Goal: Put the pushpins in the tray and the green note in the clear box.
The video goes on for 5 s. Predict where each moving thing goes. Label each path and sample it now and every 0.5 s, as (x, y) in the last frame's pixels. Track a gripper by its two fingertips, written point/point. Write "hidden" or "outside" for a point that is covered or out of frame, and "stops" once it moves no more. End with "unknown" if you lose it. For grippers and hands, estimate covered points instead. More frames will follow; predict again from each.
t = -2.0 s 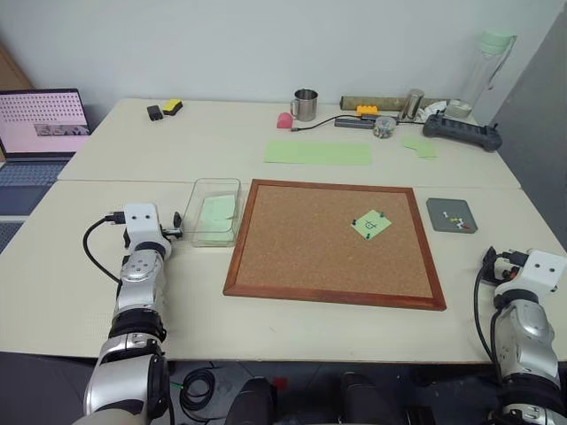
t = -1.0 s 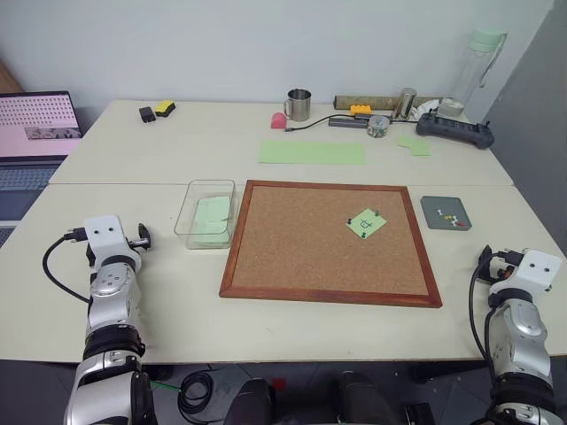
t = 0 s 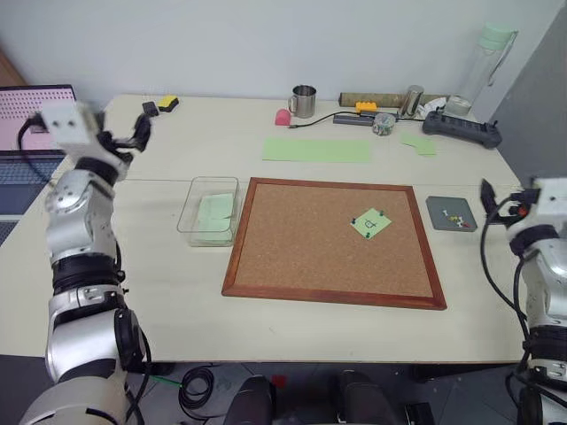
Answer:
dark green pushpin: (382, 212) (379, 212) (379, 212) (379, 212) (379, 212) hidden hidden hidden hidden hidden (442, 210)
left gripper: (101, 112)/(144, 113) (290, 180)/(310, 197) (307, 236)/(310, 240) (308, 251)/(311, 254) stops
right gripper: (484, 179)/(533, 178) (398, 202)/(429, 182) (370, 219)/(397, 201) (364, 220)/(391, 207) (367, 213)/(382, 206) (370, 200)/(379, 195) (374, 189)/(377, 187) (405, 196)/(409, 193) (436, 202)/(441, 199) (372, 222)/(392, 210) (348, 242)/(365, 228)

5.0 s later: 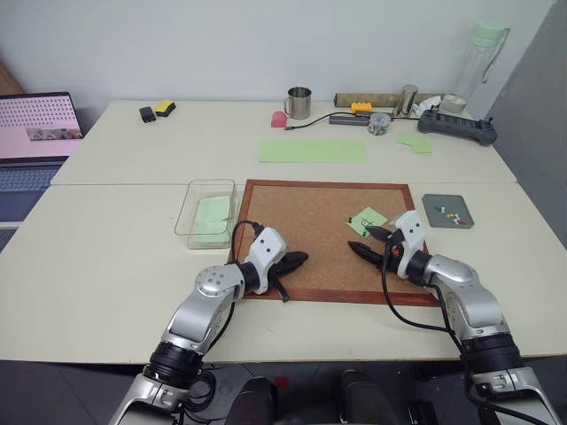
green paper note: (368, 222) (368, 222) (368, 222) (368, 223) (368, 223) (368, 223) (368, 223) (368, 223) (369, 215) (374, 185) (381, 166)
dark green pushpin: (365, 233) (365, 233) hidden hidden hidden (453, 215) (453, 215) (453, 215) (453, 215) (453, 215) hidden
left gripper: (306, 253)/(308, 256) (306, 253)/(308, 256) (306, 253)/(308, 256) (306, 253)/(308, 256) (306, 253)/(309, 256) (307, 253)/(309, 256) (306, 253)/(308, 256) (306, 253)/(308, 256) (305, 253)/(307, 256) (309, 248)/(312, 250) (327, 222)/(331, 226)
right gripper: (348, 242)/(365, 228) (360, 233)/(363, 230) (359, 216)/(362, 213) (436, 192)/(439, 189) (437, 199)/(442, 196) (374, 211)/(394, 198) (337, 226)/(358, 211) (339, 222)/(348, 215) (345, 210)/(349, 207) (354, 172)/(357, 170) (366, 147)/(370, 145)

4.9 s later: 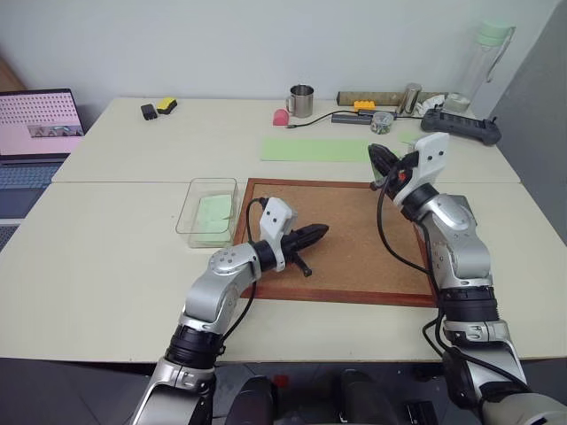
green paper note: (384, 165) (370, 169) (356, 174) (344, 178) (336, 181) (329, 183) (338, 193) (352, 208) (355, 220) (315, 220) (263, 218)
left gripper: (326, 226)/(329, 228) (328, 208)/(340, 216) (331, 190)/(352, 203) (330, 179)/(355, 194) (335, 182)/(348, 191) (337, 184)/(340, 187) (344, 195)/(347, 198) (355, 212)/(358, 215) (359, 224)/(362, 226) (313, 219)/(316, 220) (255, 208)/(259, 209)
right gripper: (369, 147)/(372, 144) (357, 149)/(361, 146) (346, 151)/(350, 148) (336, 153)/(340, 151) (331, 155)/(334, 152) (326, 156)/(330, 153) (385, 159)/(388, 156) (431, 180)/(435, 177) (440, 197)/(445, 195) (411, 199)/(419, 191) (373, 198)/(384, 182)

